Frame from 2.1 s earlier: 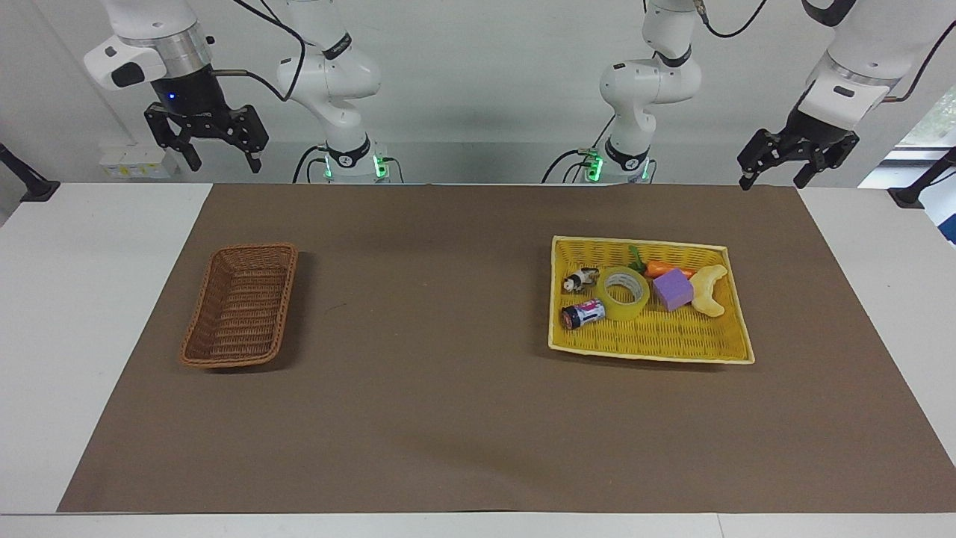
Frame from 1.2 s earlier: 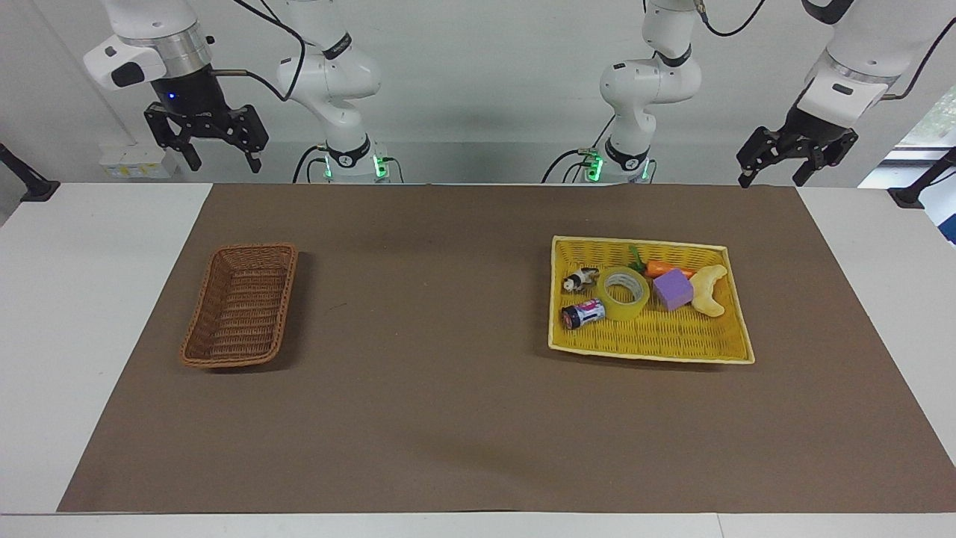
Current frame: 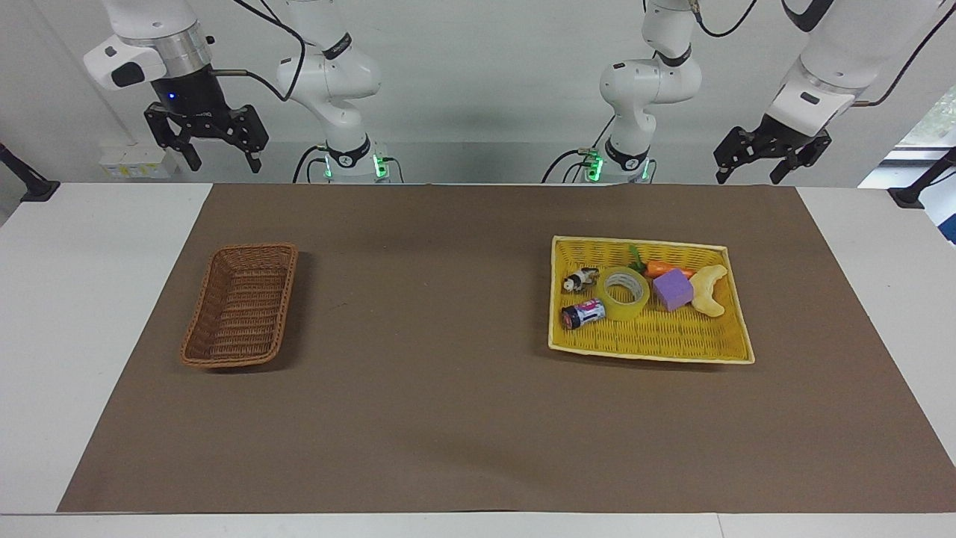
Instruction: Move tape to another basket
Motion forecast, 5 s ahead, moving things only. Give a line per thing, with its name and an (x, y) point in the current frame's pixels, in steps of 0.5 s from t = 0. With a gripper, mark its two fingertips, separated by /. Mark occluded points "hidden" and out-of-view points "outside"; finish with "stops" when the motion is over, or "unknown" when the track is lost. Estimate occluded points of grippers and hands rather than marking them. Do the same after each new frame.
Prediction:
yellow tape roll: (623, 293) (623, 293) (623, 293) (623, 293) (623, 293) (623, 293) (627, 290) (636, 277) (646, 242) (595, 228) (521, 205)
robot's left gripper: (723, 180)/(773, 180) (681, 222)/(728, 224) (673, 267)/(719, 276) (645, 306)/(687, 319) (627, 301)/(664, 317) (634, 307)/(646, 313) (642, 303)/(651, 306) (649, 290)/(659, 293) (667, 249)/(677, 250) (610, 235)/(620, 235) (534, 214)/(544, 216)

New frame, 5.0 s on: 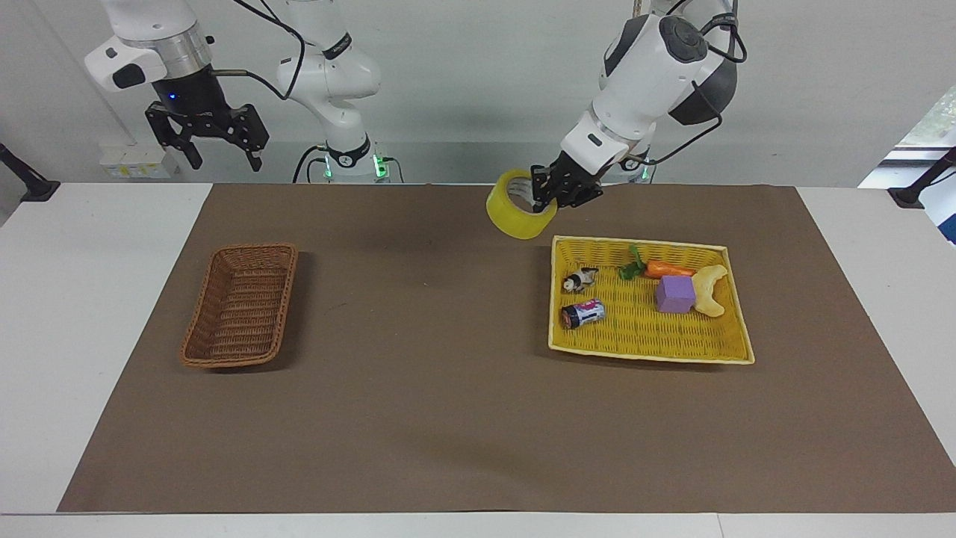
yellow tape roll: (521, 205) (462, 203) (453, 205) (448, 199) (448, 197) (446, 208) (440, 216) (432, 216) (419, 225) (393, 240) (335, 250)
robot's left gripper: (534, 214)/(544, 216) (478, 216)/(487, 219) (468, 217)/(477, 221) (463, 210)/(472, 214) (462, 209)/(472, 213) (459, 225)/(468, 228) (454, 226)/(463, 229) (446, 225)/(454, 227) (437, 224)/(446, 227) (436, 193)/(466, 205) (483, 217)/(517, 223)
robot's right gripper: (200, 165)/(255, 167) (200, 160)/(255, 161) (246, 185)/(299, 178) (323, 240)/(368, 226) (362, 241)/(399, 228) (394, 225)/(431, 212) (394, 215)/(431, 197) (397, 220)/(432, 202) (402, 220)/(425, 209) (376, 247)/(397, 238) (325, 254)/(345, 244)

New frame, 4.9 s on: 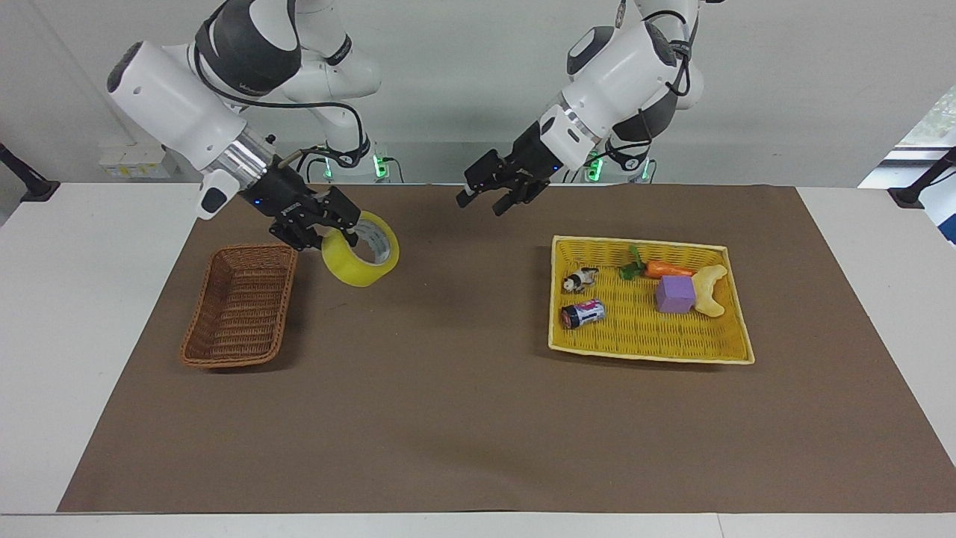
yellow tape roll: (360, 250) (271, 251) (262, 283) (247, 291) (249, 295) (248, 306) (243, 320) stops
robot's left gripper: (462, 204)/(495, 212) (533, 242)/(569, 243) (626, 268)/(665, 266) (691, 260)/(734, 261) (705, 245)/(756, 247) (713, 245)/(764, 247) (721, 246)/(771, 246) (732, 233)/(783, 233) (736, 225)/(786, 226) (742, 215)/(792, 216) (743, 215)/(794, 215)
robot's right gripper: (341, 254)/(361, 245) (250, 251)/(267, 241) (251, 293)/(265, 287) (231, 293)/(242, 290) (240, 298)/(247, 295) (233, 302)/(251, 296) (216, 308)/(249, 296) (199, 309)/(245, 298) (229, 287)/(284, 285) (203, 214)/(258, 216) (218, 198)/(271, 201)

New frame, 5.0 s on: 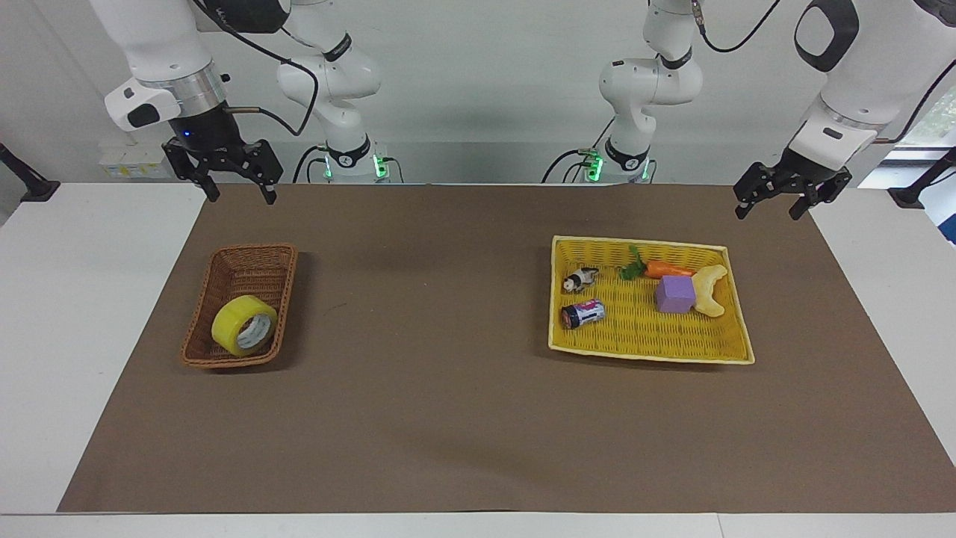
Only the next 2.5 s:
robot's right gripper: (218, 198)/(271, 201) (220, 185)/(273, 188) (221, 167)/(274, 169) (218, 172)/(272, 175) (217, 170)/(272, 173) (212, 158)/(266, 162)

